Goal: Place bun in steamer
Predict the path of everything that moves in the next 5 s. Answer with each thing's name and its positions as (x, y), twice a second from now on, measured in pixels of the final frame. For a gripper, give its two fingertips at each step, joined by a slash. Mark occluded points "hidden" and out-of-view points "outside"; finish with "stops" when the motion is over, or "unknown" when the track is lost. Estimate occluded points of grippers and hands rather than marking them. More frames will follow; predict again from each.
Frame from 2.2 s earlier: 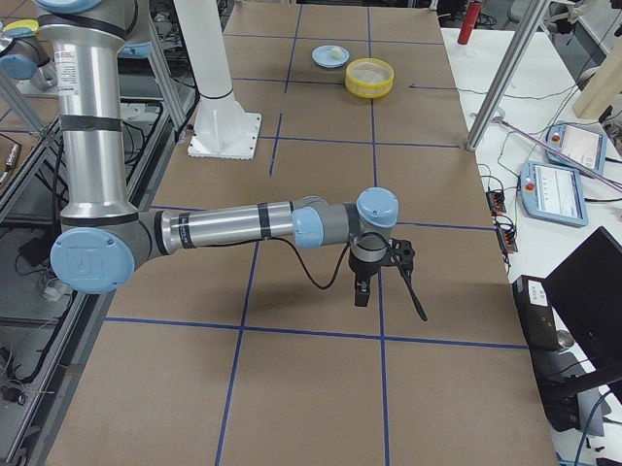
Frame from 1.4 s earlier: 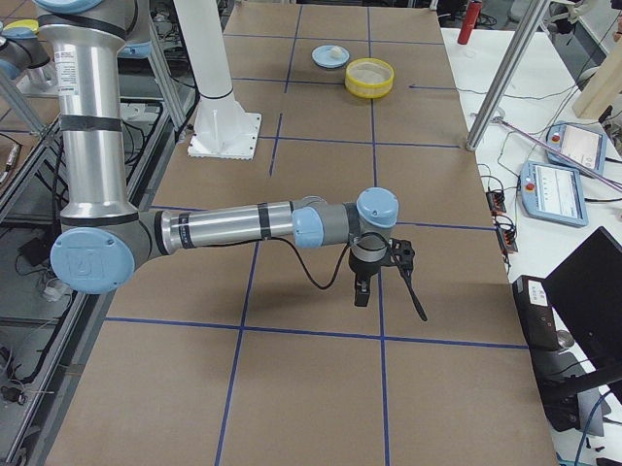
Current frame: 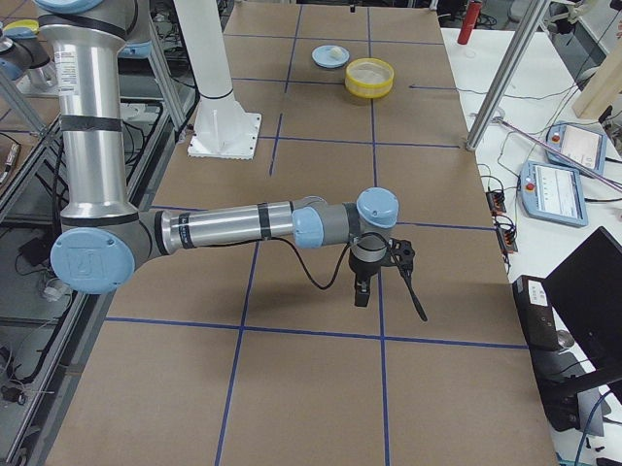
robot's left gripper: (355, 10)/(352, 18) (350, 24)/(347, 32) (345, 38)/(342, 46) (340, 45)/(338, 53) (337, 49)/(334, 58) (335, 52)/(332, 60) stops

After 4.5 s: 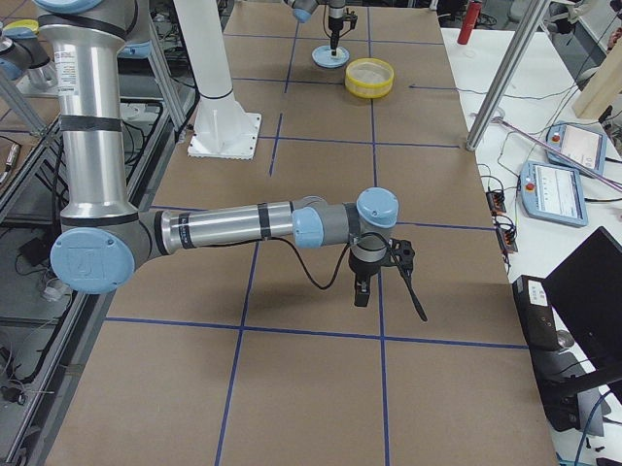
white bun: (336, 53) (334, 48) (333, 43) (335, 41) (350, 46) (362, 52) (367, 60) (371, 68) (367, 74) stops
robot's left gripper: (335, 56)/(334, 59) (335, 55)/(334, 59) (331, 48)/(330, 51) (333, 43)/(332, 45) (347, 46)/(347, 49) (362, 55)/(362, 58) (370, 66)/(369, 69) (368, 72)/(368, 75) (365, 76)/(364, 79) (365, 71)/(364, 80) (370, 63)/(367, 73)

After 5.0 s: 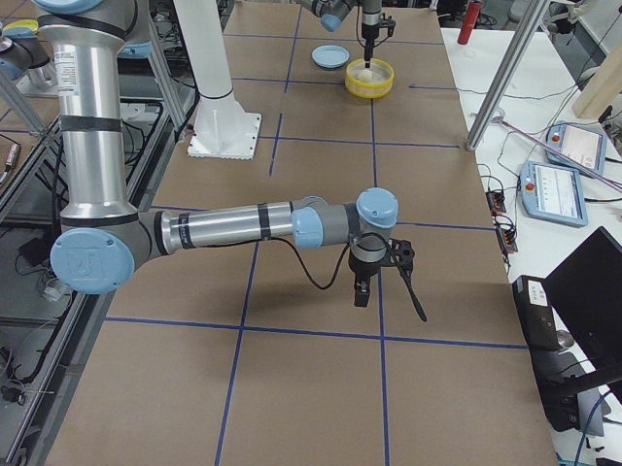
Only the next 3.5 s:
robot's left gripper: (370, 61)/(367, 71) (374, 30)/(373, 38) outside/(368, 7) outside/(348, 1) outside/(345, 4) stops

